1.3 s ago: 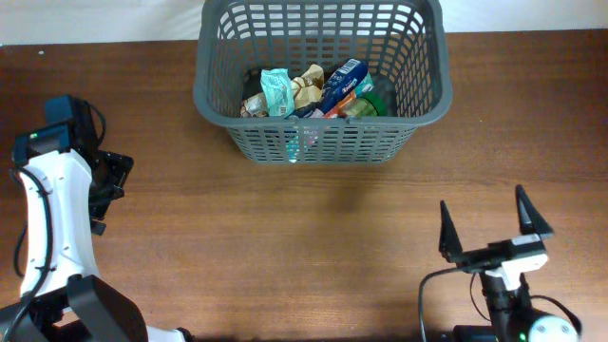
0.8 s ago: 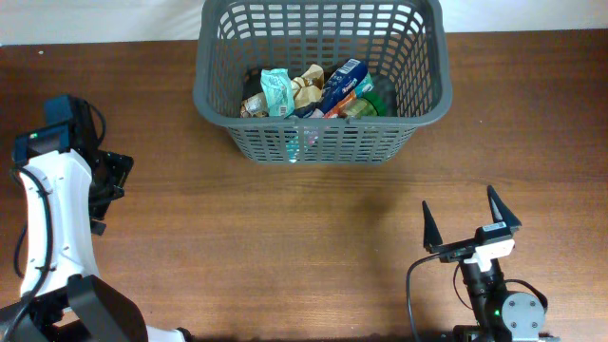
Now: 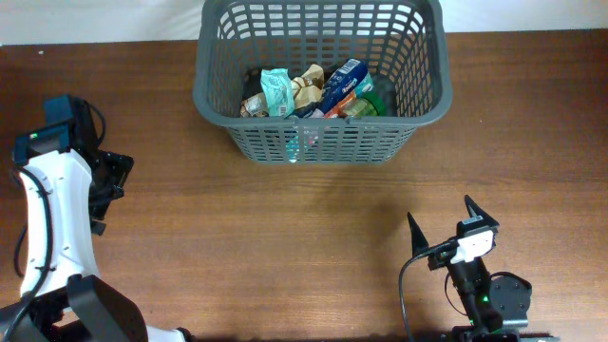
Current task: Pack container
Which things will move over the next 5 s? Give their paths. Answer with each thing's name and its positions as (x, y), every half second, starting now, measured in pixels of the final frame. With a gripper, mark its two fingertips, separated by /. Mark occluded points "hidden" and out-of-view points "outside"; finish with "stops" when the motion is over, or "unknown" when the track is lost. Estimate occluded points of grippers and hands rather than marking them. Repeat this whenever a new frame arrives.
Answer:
robot's left gripper: (99, 228)/(120, 182) (99, 228)/(120, 182) (99, 228)/(120, 182) (102, 210)/(119, 163) (146, 150)/(173, 104) (140, 101)/(195, 78) (177, 107)/(239, 127) (153, 160)/(217, 176) (156, 183)/(219, 198) (152, 191)/(217, 204) (146, 195)/(214, 208)

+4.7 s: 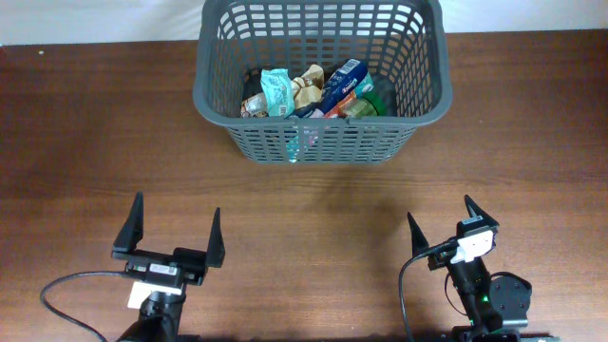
robot's left gripper: (149, 194)/(215, 207) (151, 195)/(216, 207) (171, 195)/(228, 208) (184, 206)/(234, 218) stops

